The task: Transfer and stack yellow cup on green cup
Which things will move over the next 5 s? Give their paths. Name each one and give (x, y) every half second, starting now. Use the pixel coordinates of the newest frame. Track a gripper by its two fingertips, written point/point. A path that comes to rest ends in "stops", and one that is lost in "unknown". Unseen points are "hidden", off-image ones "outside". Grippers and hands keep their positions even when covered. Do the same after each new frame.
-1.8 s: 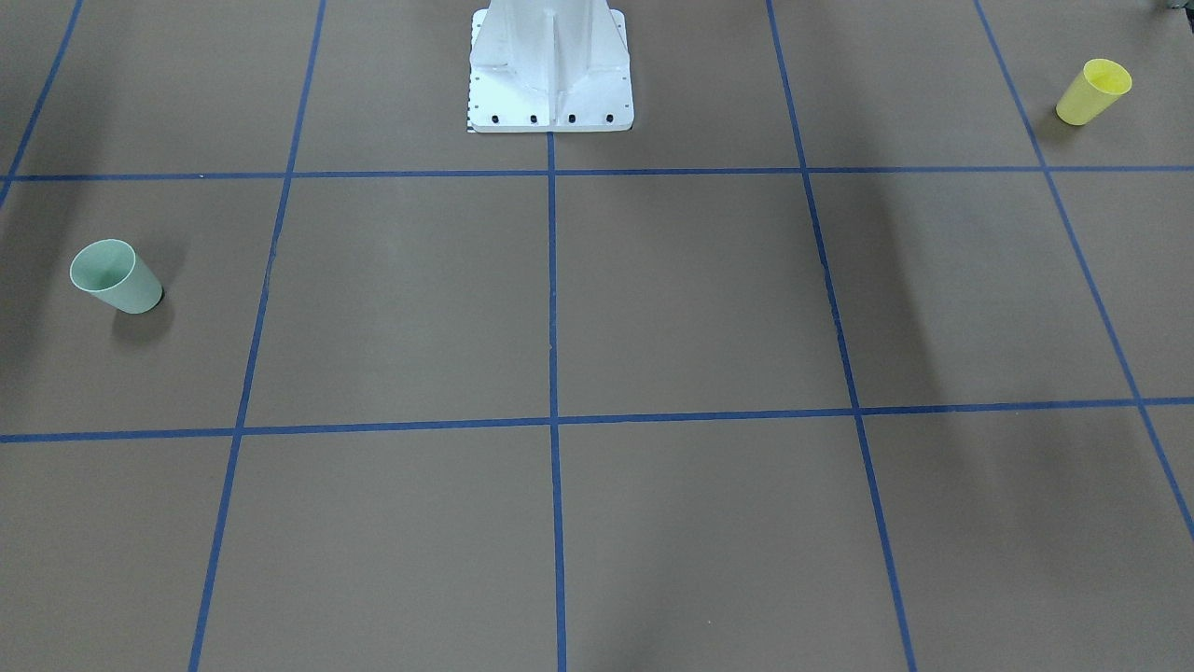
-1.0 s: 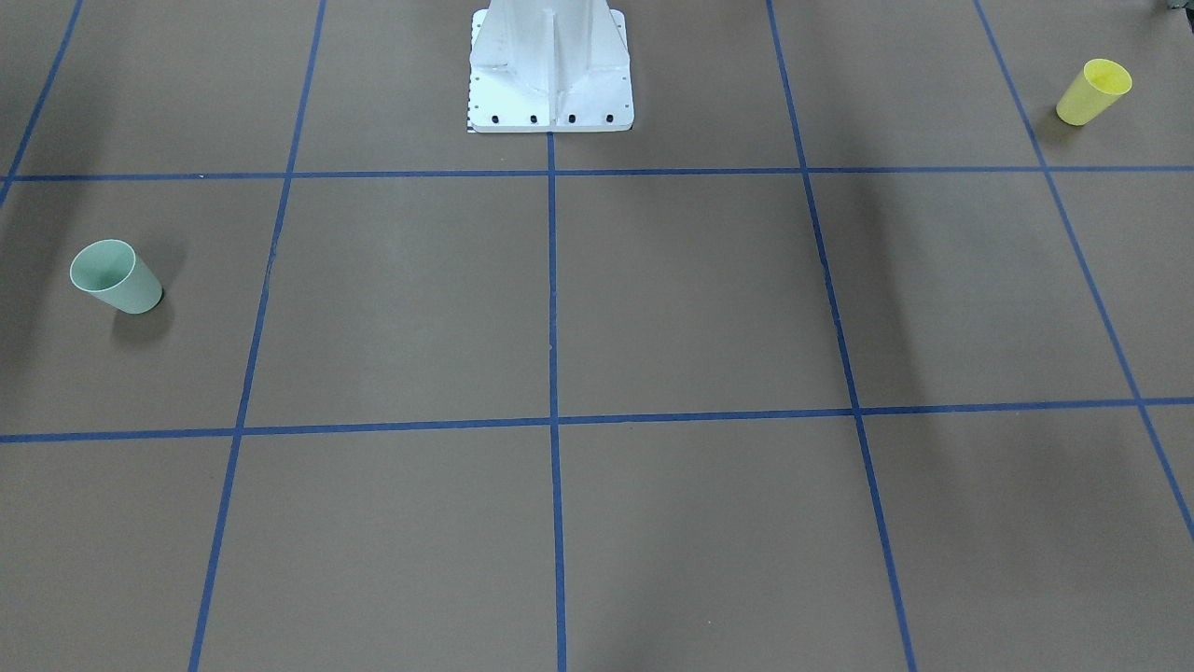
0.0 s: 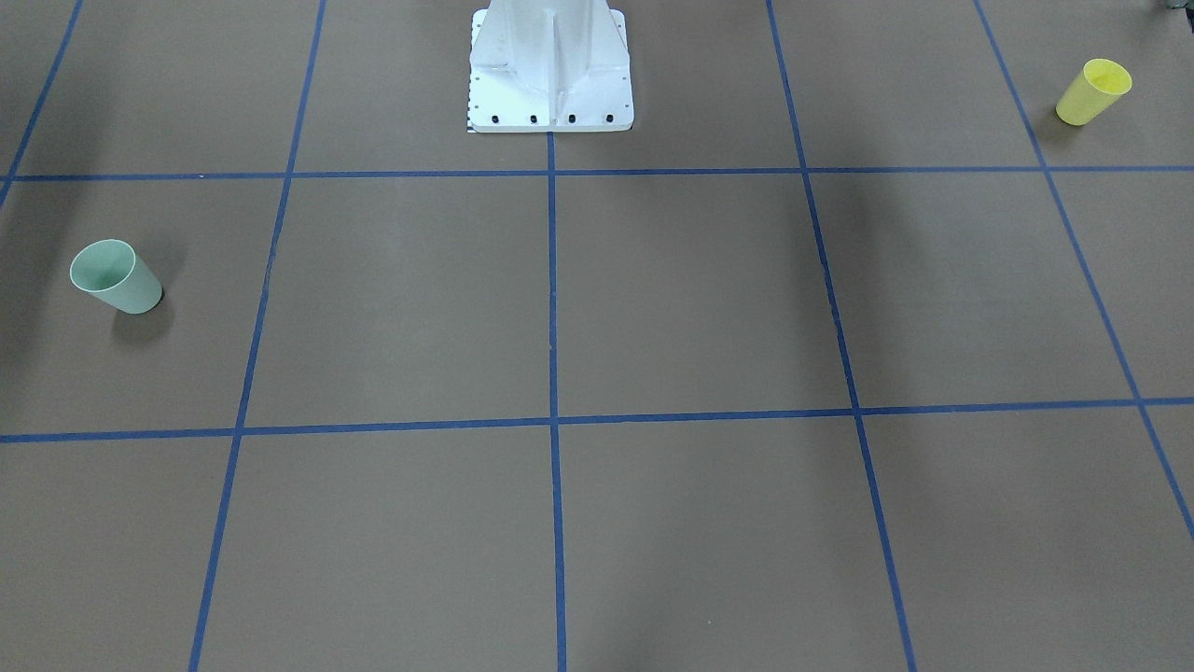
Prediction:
robot's left gripper: outside outside outside outside outside outside outside outside outside outside (1158, 38)/outside

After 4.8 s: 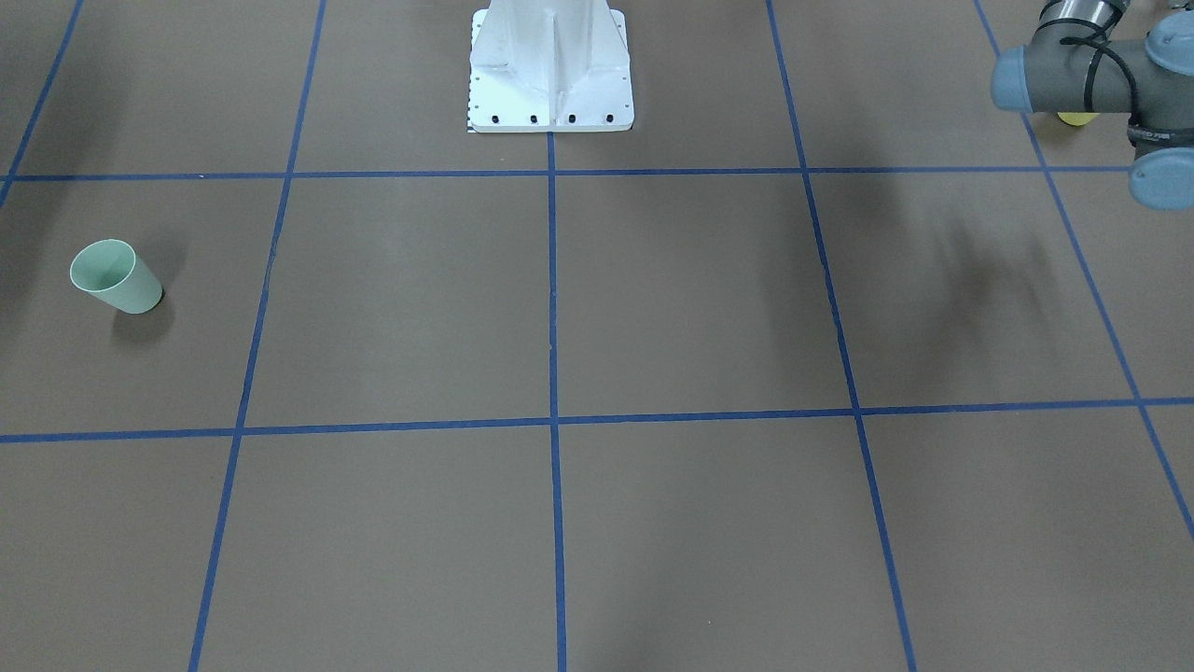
robot's left gripper: (1180, 26)/outside (1140, 55)/(1187, 93) (1111, 83)/(1157, 118) (1101, 96)/(1147, 127) (1081, 92)/(1128, 116) (1068, 97)/(1116, 118) (1070, 101)/(1118, 119) (1069, 91)/(1117, 104) (1069, 84)/(1117, 95) (1060, 84)/(1108, 94) (1059, 79)/(1107, 88)

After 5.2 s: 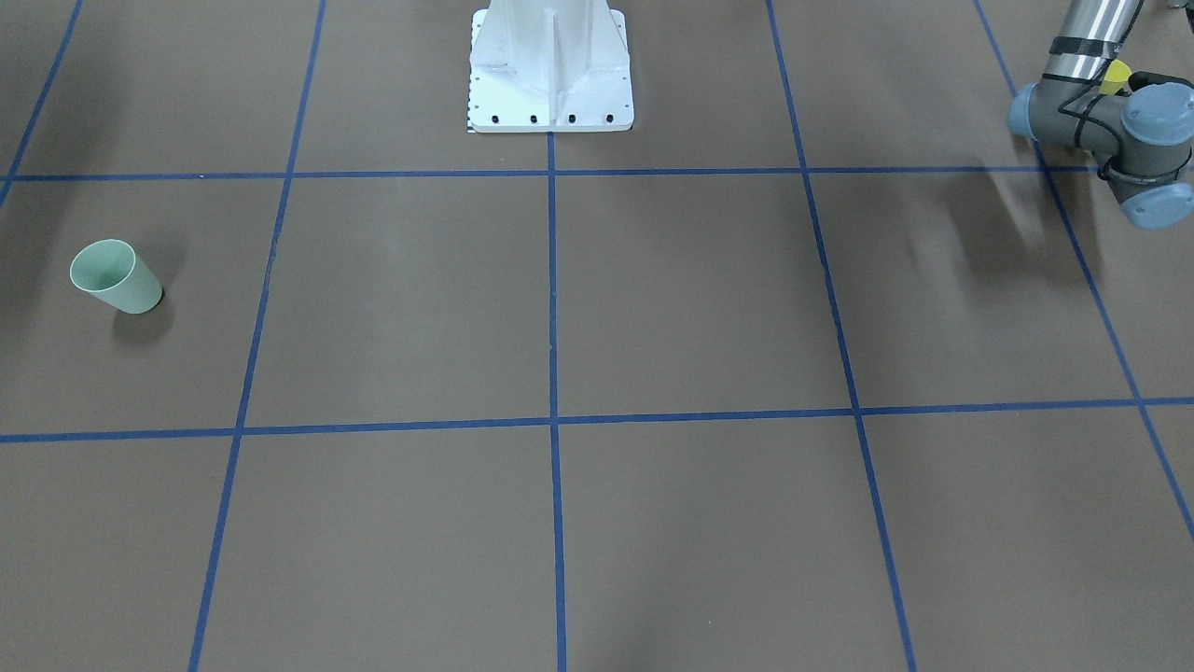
yellow cup: (1093, 91) (1093, 90) (1098, 82) (1111, 73) (1145, 61) (1175, 50) hidden hidden hidden hidden hidden
robot's left gripper: (1060, 77)/(1107, 86) (1063, 75)/(1100, 81) (1065, 72)/(1100, 79) (1082, 55)/(1119, 65) (1127, 36)/(1165, 50) (1183, 29)/outside outside outside outside outside outside

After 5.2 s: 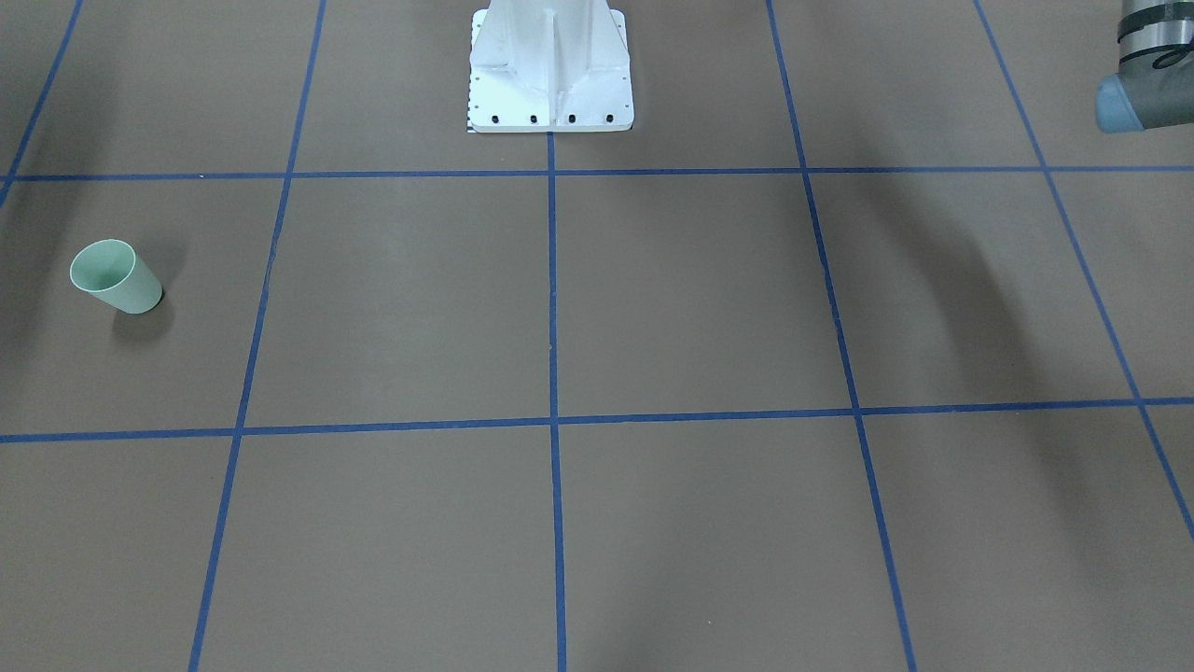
yellow cup: hidden hidden hidden hidden (1157, 343) (992, 300) (728, 231) (643, 173) (561, 115) (547, 107) (551, 112)
robot's left gripper: outside outside outside outside outside (993, 357)/(927, 327) (732, 284)/(687, 239) (580, 199)/(564, 148) (532, 155)/(528, 111) (524, 150)/(518, 107) (533, 163)/(524, 119)
robot's right gripper: outside outside outside outside outside outside outside (23, 273)/outside (272, 210)/(200, 264) (462, 92)/(390, 143) (518, 74)/(448, 118)

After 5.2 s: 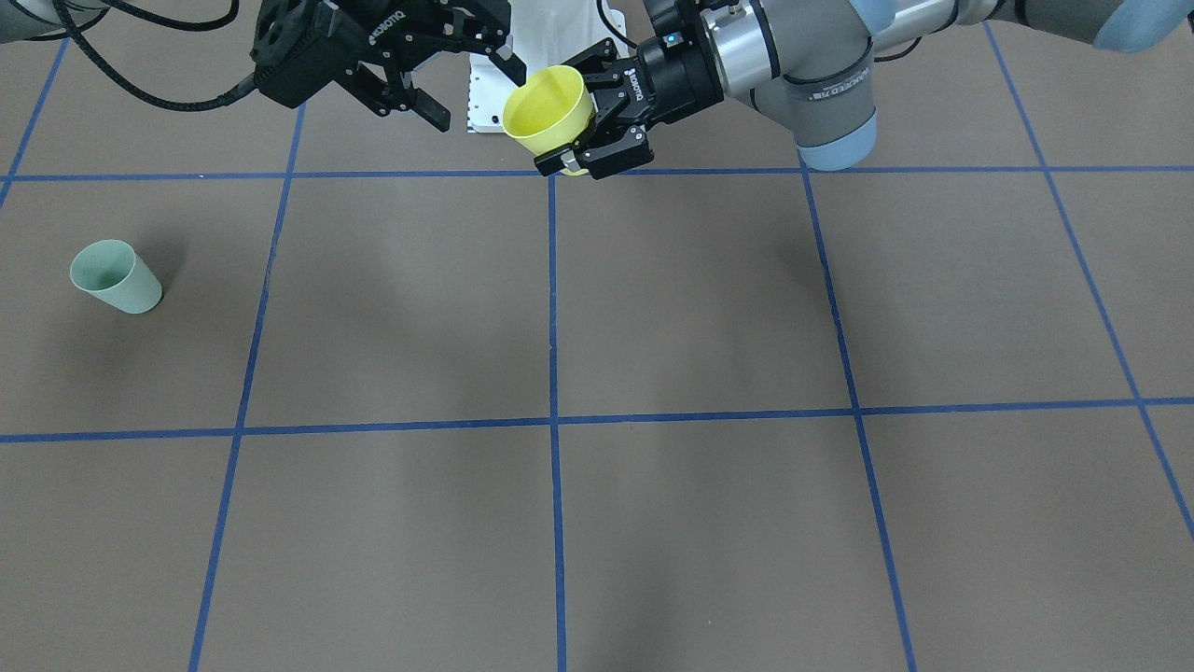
yellow cup: (552, 114) (553, 113) (553, 113) (554, 112) (554, 112) (554, 112) (554, 112) (554, 112) (557, 114) (530, 139) (495, 172)
robot's left gripper: (535, 164)/(524, 119) (534, 160)/(524, 114) (534, 160)/(524, 114) (535, 161)/(525, 115) (536, 161)/(526, 116) (536, 160)/(526, 114) (536, 160)/(526, 115) (535, 159)/(526, 115) (539, 162)/(528, 110) (555, 176)/(539, 115) (561, 188)/(541, 127)
robot's right gripper: (523, 83)/(452, 125) (529, 103)/(460, 140) (532, 113)/(465, 146) (538, 109)/(470, 143) (537, 110)/(468, 145) (540, 104)/(476, 138) (539, 111)/(496, 134) (538, 125)/(513, 138) (528, 132)/(523, 134) (520, 136)/(516, 138) (464, 178)/(460, 179)

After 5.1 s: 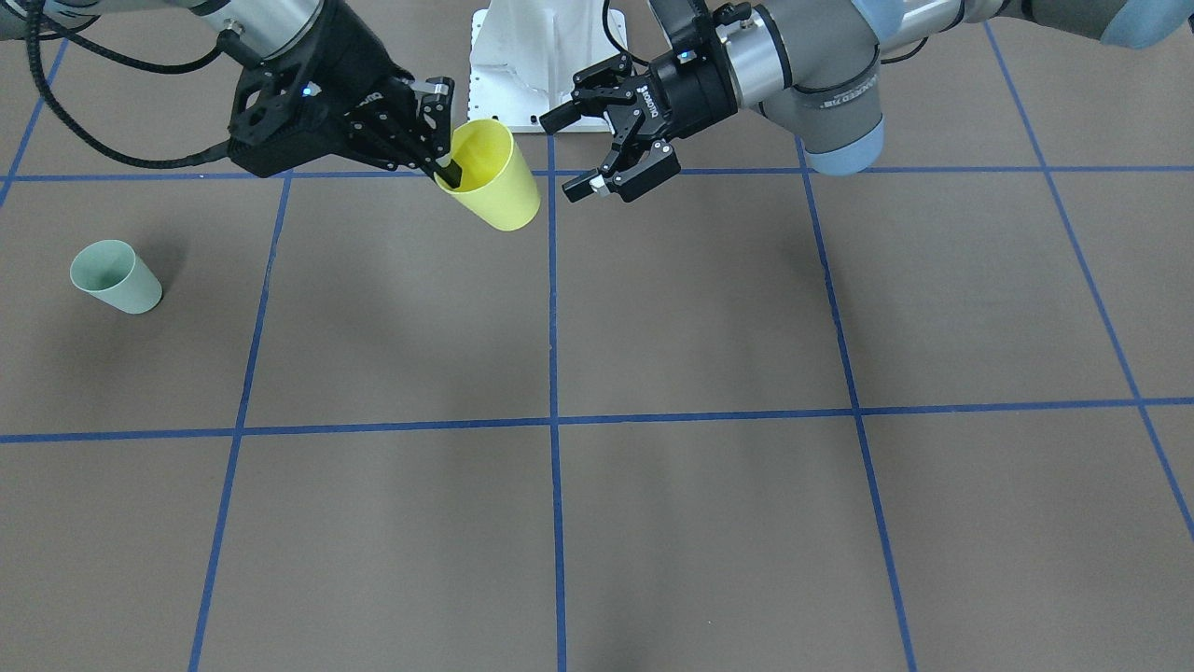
yellow cup: (491, 175) (360, 230) (230, 285) (128, 278) (34, 256) (34, 242) (44, 228) (55, 214) (63, 229) (76, 240) (90, 245)
robot's left gripper: (564, 192)/(542, 132) (632, 259)/(595, 201) (825, 363)/(761, 312) (1104, 412)/(1011, 376) outside outside outside outside outside stops
robot's right gripper: (454, 185)/(451, 186) (339, 249)/(335, 250) (202, 293)/(198, 293) (57, 281)/(54, 281) outside outside outside (17, 217)/(13, 217) (23, 239)/(20, 239) (52, 245)/(49, 246) (56, 247)/(53, 248)

